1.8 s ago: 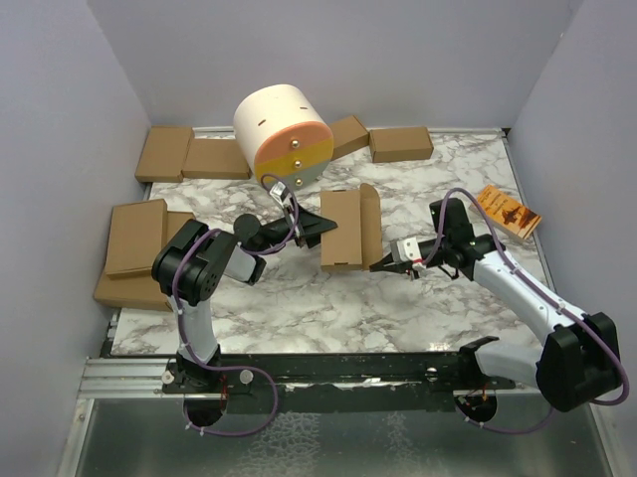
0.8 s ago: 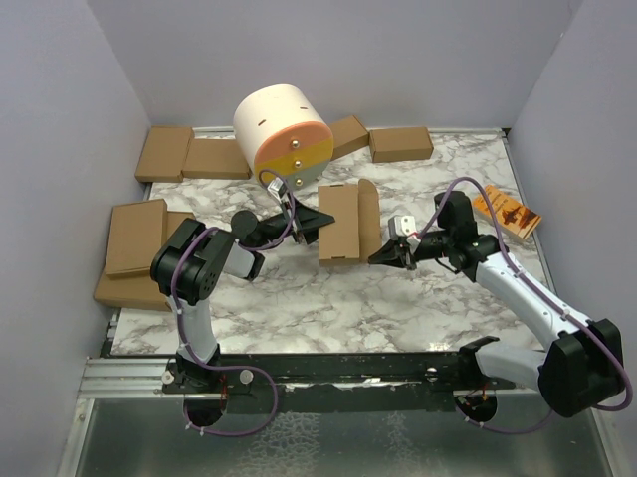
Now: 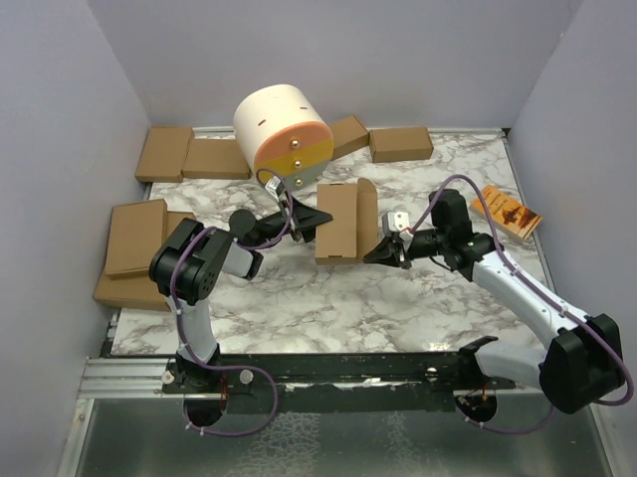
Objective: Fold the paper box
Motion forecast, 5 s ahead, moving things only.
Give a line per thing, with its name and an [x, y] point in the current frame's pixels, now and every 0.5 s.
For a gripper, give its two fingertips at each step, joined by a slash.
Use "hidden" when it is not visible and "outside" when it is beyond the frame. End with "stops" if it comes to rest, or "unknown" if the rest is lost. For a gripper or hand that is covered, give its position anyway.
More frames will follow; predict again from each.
brown cardboard box: [346, 223] [343, 220] [344, 225] [343, 234] [342, 242] [340, 242] [338, 250] stops
robot's left gripper: [333, 223]/[332, 215] [332, 221]/[330, 213] [332, 223]/[331, 216] [330, 236]/[330, 234] [328, 238]/[330, 244] [330, 229]/[336, 241] [328, 247]/[335, 259] stops
robot's right gripper: [364, 260]/[364, 258] [357, 254]/[356, 251] [365, 260]/[364, 248] [403, 216]/[405, 191] [397, 214]/[399, 187] [393, 220]/[394, 188] [388, 245]/[390, 216] [382, 244]/[386, 216] [375, 233]/[380, 218] [377, 226]/[377, 224] [378, 230]/[379, 228]

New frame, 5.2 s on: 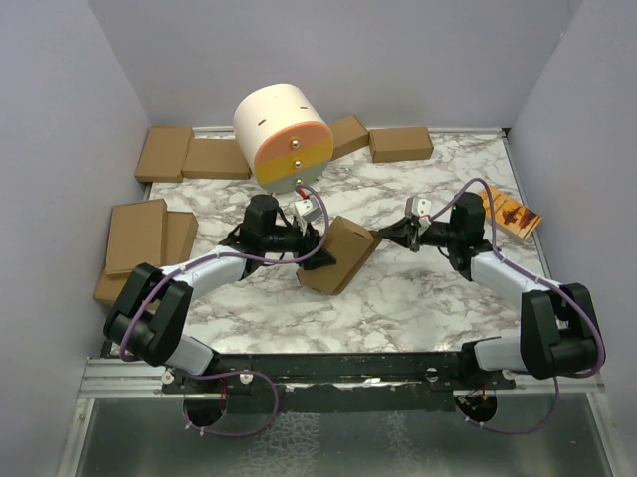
robot's right gripper: [379, 233]/[379, 231] [378, 235]/[378, 233] [375, 239]/[376, 237] [374, 241]/[374, 239] [374, 242]/[375, 240] [375, 244]/[375, 242] [375, 247]/[375, 245] [374, 247]/[374, 245] [371, 245]/[372, 243] [378, 247]/[379, 237] [388, 240]/[389, 239]

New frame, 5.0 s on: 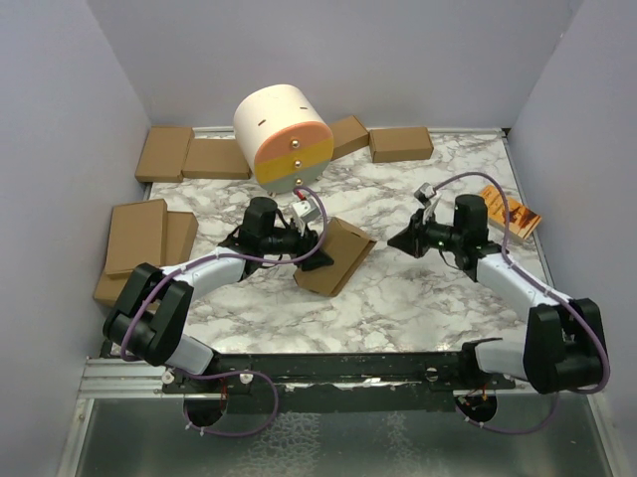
brown cardboard box: [334, 256] [332, 253] [331, 252] [332, 252] [332, 250] [328, 245] [321, 242] [317, 251] [314, 259] stops
robot's left gripper: [326, 248]/[332, 259] [324, 246]/[332, 256] [324, 246]/[332, 254] [324, 246]/[332, 254] [326, 244]/[334, 251] [320, 241]/[330, 245] [307, 241]/[320, 242] [304, 249]/[320, 253] [307, 249]/[322, 254] stops
robot's right gripper: [388, 241]/[389, 240] [362, 261]/[363, 260] [358, 248]/[358, 247] [367, 254]/[368, 253] [356, 250]/[356, 250] [359, 251]/[360, 250] [386, 227]/[387, 227] [390, 225]/[392, 224] [393, 224]/[394, 223] stops

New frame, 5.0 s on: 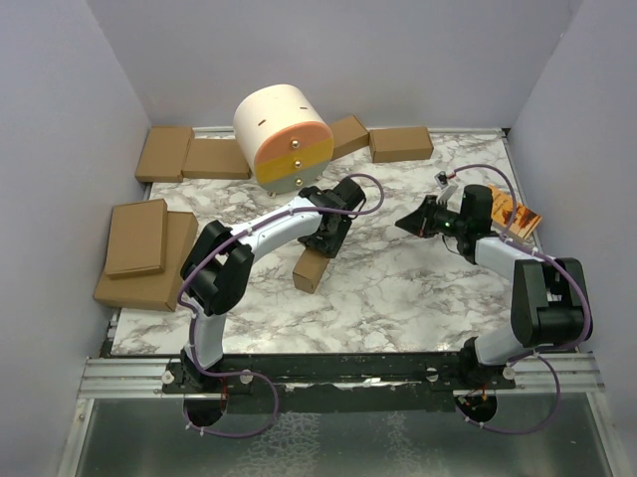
brown cardboard box: [317, 260] [316, 260] [295, 254] [307, 257] [320, 260] [341, 261] [372, 261] [374, 260] [374, 260] [371, 250] [371, 249]
robot's left gripper: [309, 249]/[324, 257] [309, 248]/[324, 255] [272, 240]/[287, 247] [300, 244]/[323, 253] [328, 236]/[346, 243] [283, 246]/[287, 246] [340, 279]/[342, 279] [339, 235]/[346, 237] [328, 239]/[333, 239] [334, 247]/[337, 247] [288, 213]/[315, 217]
robot's right gripper: [397, 222]/[398, 222] [398, 221]/[399, 221] [401, 219]/[402, 219] [404, 219]/[405, 218] [404, 219]/[405, 218] [402, 222]/[404, 218] [403, 229]/[405, 226] [410, 242]/[410, 238] [419, 273]/[419, 272] [408, 261]/[409, 259] [412, 220]/[431, 189]

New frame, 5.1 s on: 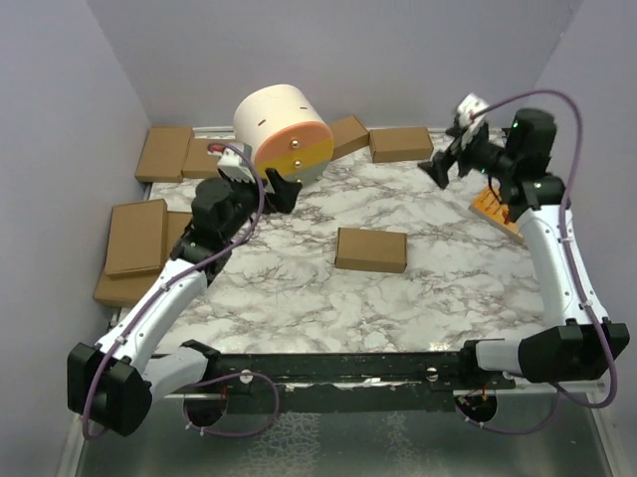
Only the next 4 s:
robot's left gripper: [270, 180]/[301, 184] [244, 100]/[284, 111] [248, 105]/[287, 117] [251, 110]/[290, 123] [255, 123]/[293, 135] [259, 122]/[296, 136] [261, 125]/[296, 141] [260, 126]/[296, 142] [254, 109]/[292, 127]
robot's right gripper: [419, 164]/[446, 133] [453, 94]/[497, 68] [460, 96]/[505, 75] [460, 99]/[505, 77] [460, 103]/[505, 82] [463, 105]/[508, 85] [449, 123]/[488, 95] [449, 125]/[489, 98] [469, 91]/[517, 68]

